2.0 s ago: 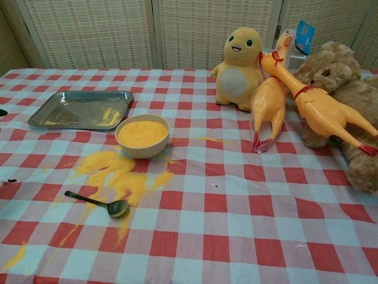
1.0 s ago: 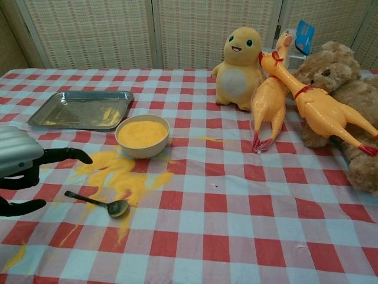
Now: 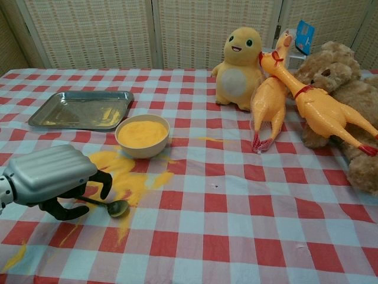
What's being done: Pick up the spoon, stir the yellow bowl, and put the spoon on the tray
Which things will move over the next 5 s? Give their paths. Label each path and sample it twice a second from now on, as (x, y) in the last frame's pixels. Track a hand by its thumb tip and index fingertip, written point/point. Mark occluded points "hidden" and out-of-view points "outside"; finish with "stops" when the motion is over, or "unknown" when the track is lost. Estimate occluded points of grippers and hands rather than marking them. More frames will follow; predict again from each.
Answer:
dark metal spoon: (100, 204) (98, 207) (96, 208) (95, 209) (92, 210) (88, 206) (83, 180) (107, 118) (122, 95) (131, 109) (132, 122)
five-fingered robot hand: (89, 209)/(103, 198) (91, 207)/(96, 202) (89, 208)/(96, 202) (88, 209)/(94, 205) (88, 209)/(90, 206) (84, 204)/(84, 200) (79, 179)/(79, 175) (101, 118)/(100, 114) (112, 94)/(113, 89) (119, 106)/(122, 101) (122, 118)/(125, 114)

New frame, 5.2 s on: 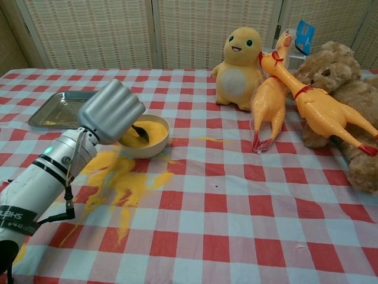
dark metal spoon: (132, 125) (133, 124) (134, 124) (135, 124) (135, 124) (128, 129) (128, 132) stops
five-fingered robot hand: (121, 121)/(125, 118) (116, 121)/(141, 105) (104, 115)/(136, 91) (97, 117)/(127, 95) (96, 127)/(122, 109) (98, 140)/(121, 124) (109, 148)/(134, 127) (108, 145)/(131, 121) (107, 154)/(124, 132) (114, 169)/(124, 154) (116, 164)/(126, 150)

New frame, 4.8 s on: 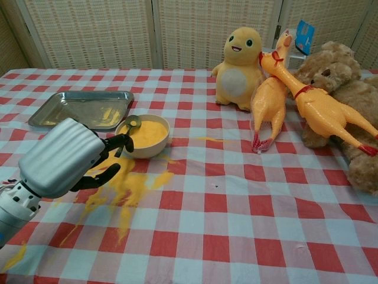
dark metal spoon: (129, 133) (129, 133) (129, 133) (129, 133) (129, 133) (129, 133) (128, 132) (124, 133) (123, 130) (126, 112) (130, 103)
five-fingered robot hand: (119, 166)/(130, 151) (110, 161)/(120, 148) (111, 160)/(120, 149) (114, 159)/(122, 149) (117, 158)/(123, 150) (115, 157)/(120, 150) (115, 154)/(117, 149) (114, 147)/(115, 143) (112, 138)/(113, 134) (111, 118)/(111, 113) (111, 102)/(110, 98)

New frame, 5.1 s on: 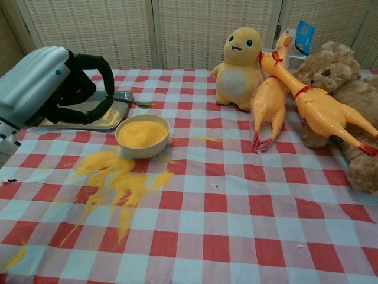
dark metal spoon: (131, 102) (141, 128) (145, 122) (134, 124) (131, 124) (131, 116) (132, 116) (133, 128) (131, 126) (131, 113) (130, 98)
five-fingered robot hand: (111, 99)/(110, 95) (121, 109)/(121, 106) (122, 96)/(122, 92) (111, 99)/(111, 96) (106, 101)/(106, 97) (105, 94)/(105, 91) (104, 94)/(104, 90) (103, 104)/(103, 101) (103, 104)/(103, 100) (103, 91)/(104, 88) (101, 80)/(102, 76)

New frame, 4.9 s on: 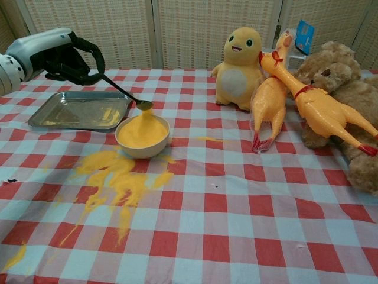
dark metal spoon: (129, 95) (131, 109) (129, 125) (126, 109) (125, 110) (125, 123) (130, 123) (130, 126) (128, 133) (124, 128) (125, 114)
five-fingered robot hand: (101, 76)/(102, 72) (102, 95)/(103, 91) (98, 110)/(99, 107) (96, 94)/(97, 90) (94, 97)/(95, 93) (92, 106)/(94, 103) (94, 104)/(94, 101) (94, 107)/(95, 104) (92, 117)/(93, 113) (91, 109)/(92, 106) (90, 99)/(91, 96)

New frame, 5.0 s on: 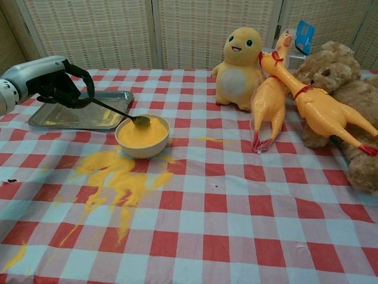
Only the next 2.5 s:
dark metal spoon: (125, 114) (120, 108) (117, 99) (98, 88) (94, 109) (93, 120)
five-fingered robot hand: (90, 99)/(91, 96) (82, 95)/(83, 91) (79, 87)/(80, 84) (64, 78)/(65, 75) (65, 97)/(70, 96) (64, 90)/(74, 66)

